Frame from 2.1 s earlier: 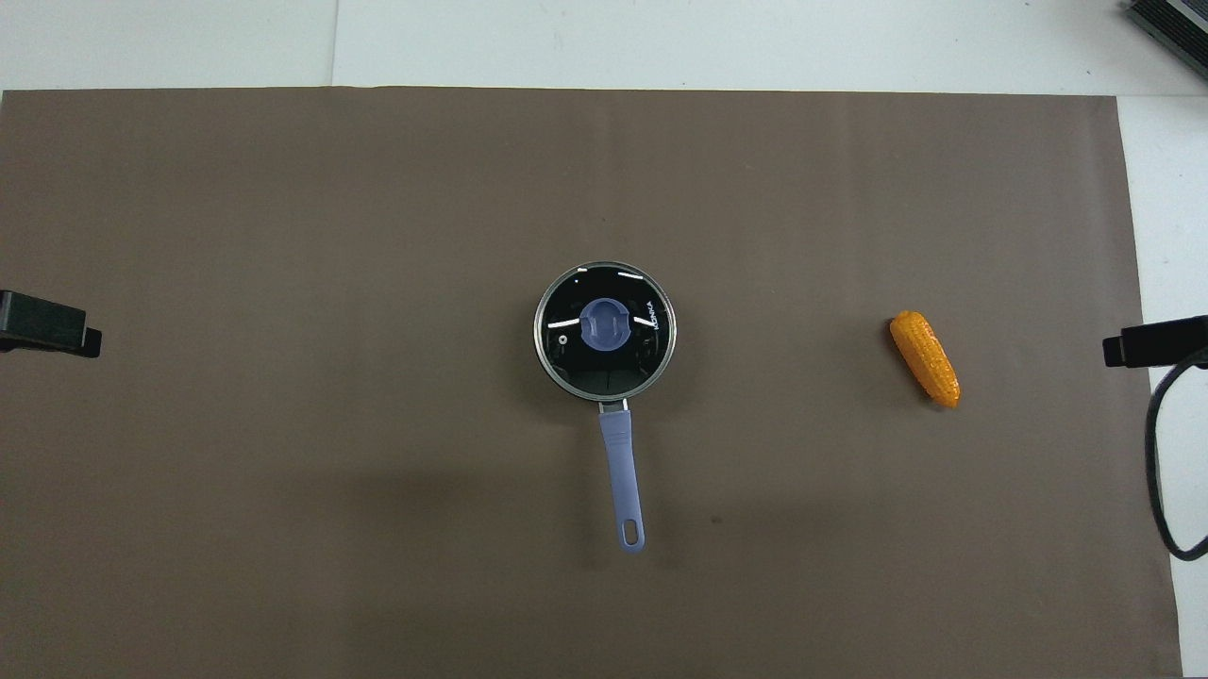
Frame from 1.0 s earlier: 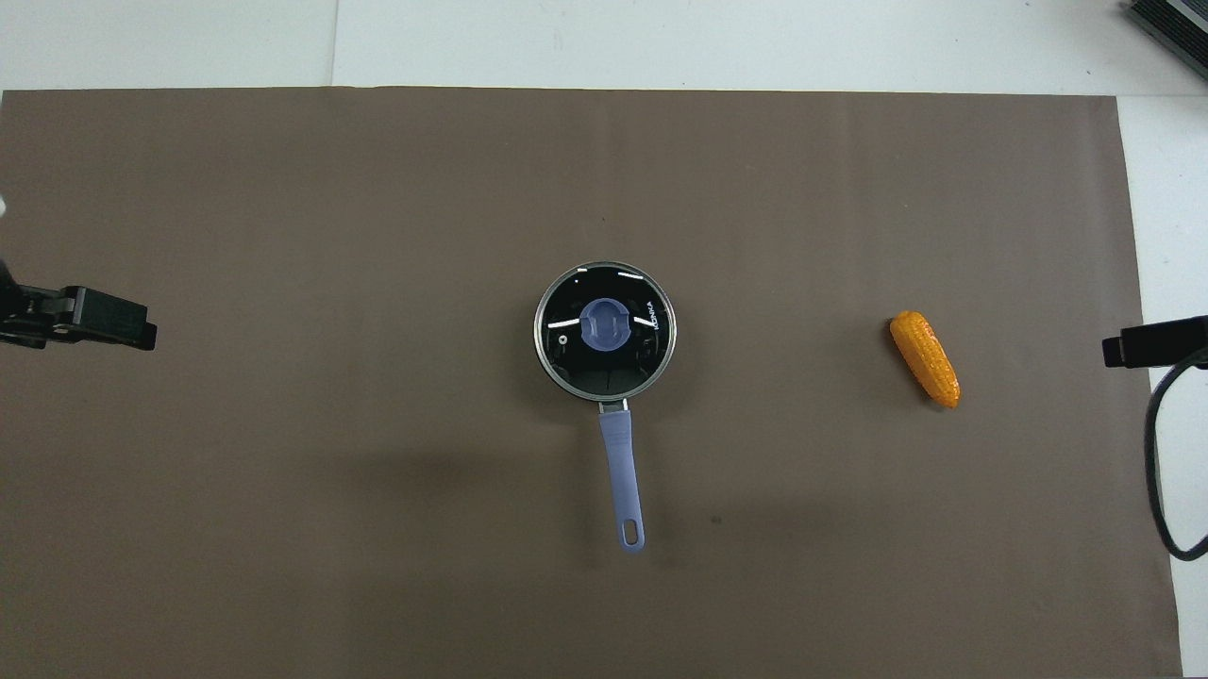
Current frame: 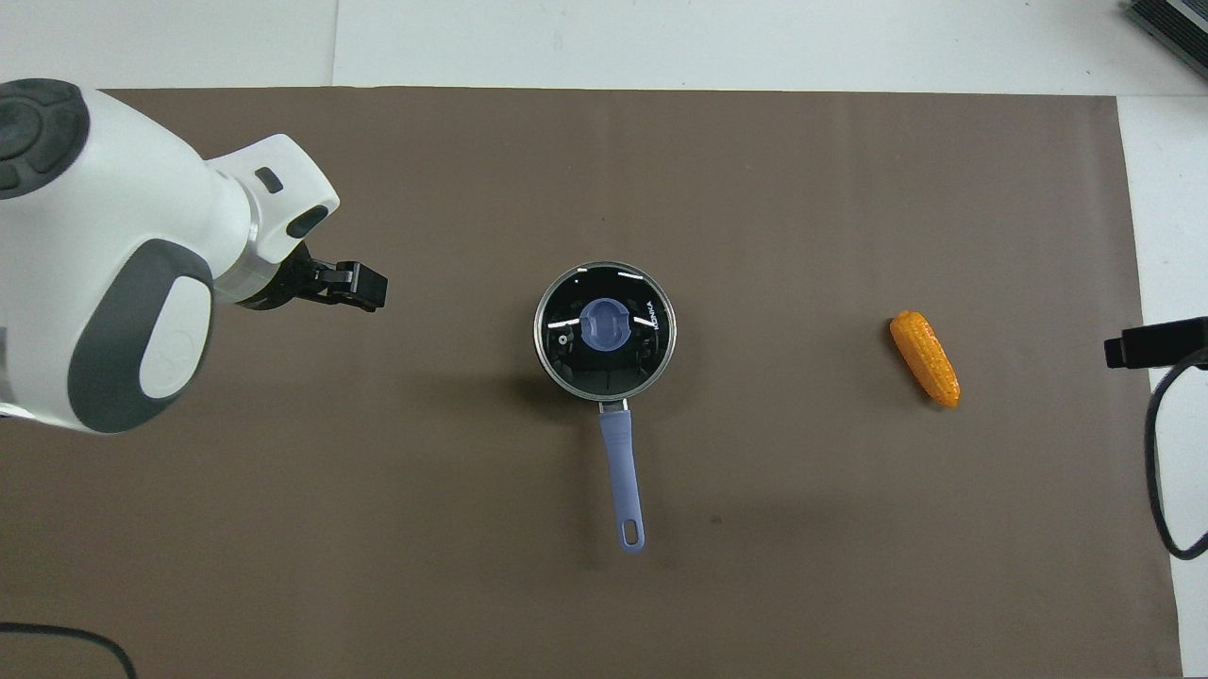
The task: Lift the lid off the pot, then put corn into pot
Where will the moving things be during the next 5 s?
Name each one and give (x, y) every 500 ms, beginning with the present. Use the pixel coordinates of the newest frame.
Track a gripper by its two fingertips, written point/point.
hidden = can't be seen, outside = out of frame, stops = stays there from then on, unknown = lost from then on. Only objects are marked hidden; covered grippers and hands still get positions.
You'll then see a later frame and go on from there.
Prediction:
glass lid with blue knob: (604, 330) (604, 330) (604, 330) (604, 330) (604, 330) (589, 314) (556, 280) (445, 265) (341, 266) (255, 271) (239, 261)
yellow corn cob: (925, 358) (925, 358) (925, 358) (925, 358) (925, 358) (925, 358) (925, 358) (925, 358) (925, 358) (934, 355) (948, 336)
robot's left gripper: (368, 298)/(282, 291) (476, 286)/(399, 289) (569, 285)/(493, 294) (631, 317)/(559, 332) (634, 317)/(571, 331) (623, 313)/(578, 324) (581, 269)/(536, 280) (461, 253)/(415, 259) (356, 260)/(310, 259) (258, 269)/(213, 263) (251, 262)/(208, 256)
robot's right gripper: outside/(1116, 353) outside/(1117, 353) outside/(1116, 353) outside/(1115, 353) (1183, 345)/(1079, 351) (1086, 314)/(998, 319) (1008, 293)/(936, 309) (964, 303)/(905, 330) (959, 326)/(905, 356) (940, 337)/(913, 353) (943, 321)/(922, 333)

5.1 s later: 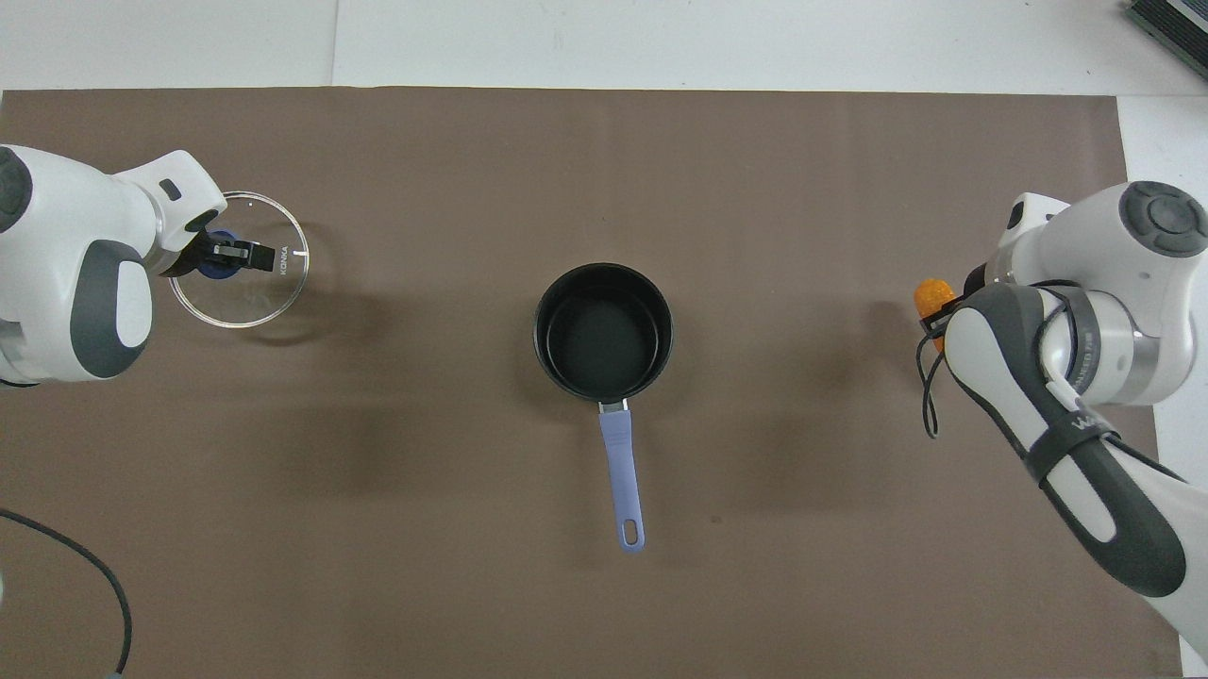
yellow corn cob: (951, 332) (956, 315) (853, 317) (736, 329) (673, 331) (614, 335) (598, 339) stops
robot's left gripper: (251, 258)/(208, 252) (246, 233)/(204, 228) (267, 225)/(215, 223) (259, 197)/(191, 194) (211, 199)/(132, 197) (138, 240)/(44, 245) (99, 302)/outside (103, 313)/(0, 322) (97, 302)/outside stops
robot's right gripper: (948, 316)/(926, 327) (956, 300)/(928, 309) (864, 294)/(833, 300) (753, 324)/(721, 329) (684, 326)/(653, 330) (618, 323)/(590, 325) (609, 324)/(583, 325) (612, 327)/(586, 329) (630, 331)/(573, 335) (652, 305)/(583, 308) (757, 272)/(677, 271)

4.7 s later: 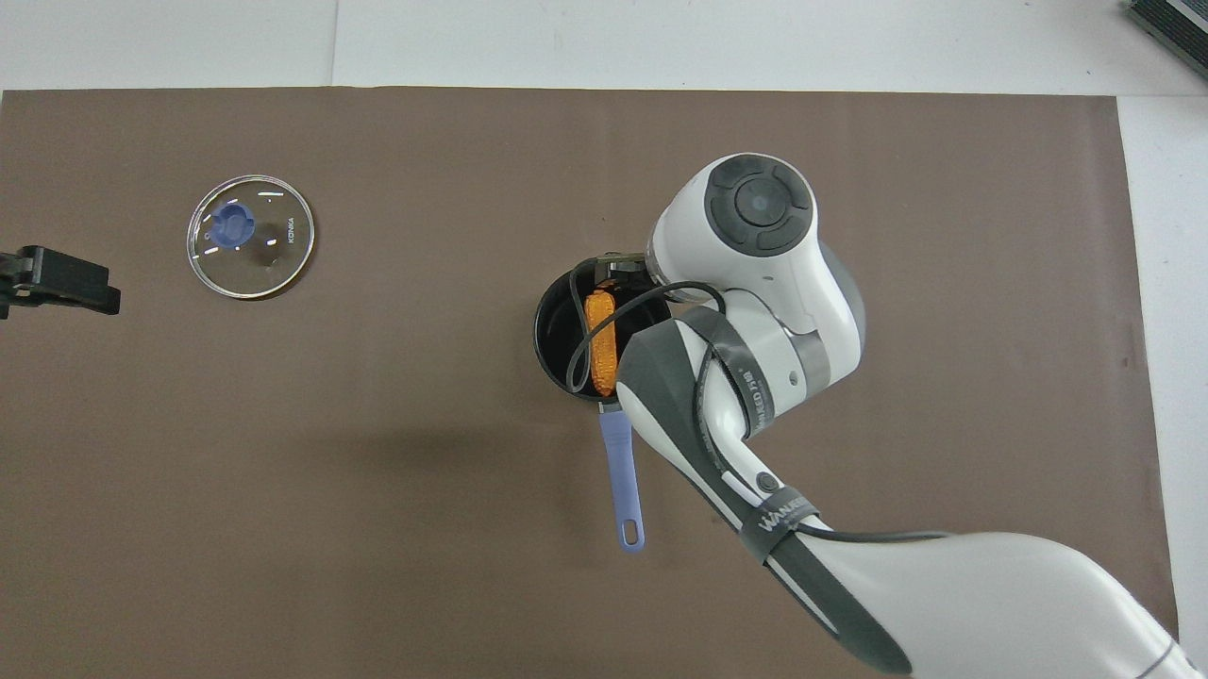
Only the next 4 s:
robot's right gripper: (697, 281)/(624, 280) (809, 272)/(723, 272) (957, 289)/(856, 294) (1059, 320)/(946, 322) (1190, 351)/(1066, 348) outside/(1130, 366) outside/(1123, 369) outside/(1122, 370) outside/(1112, 379)

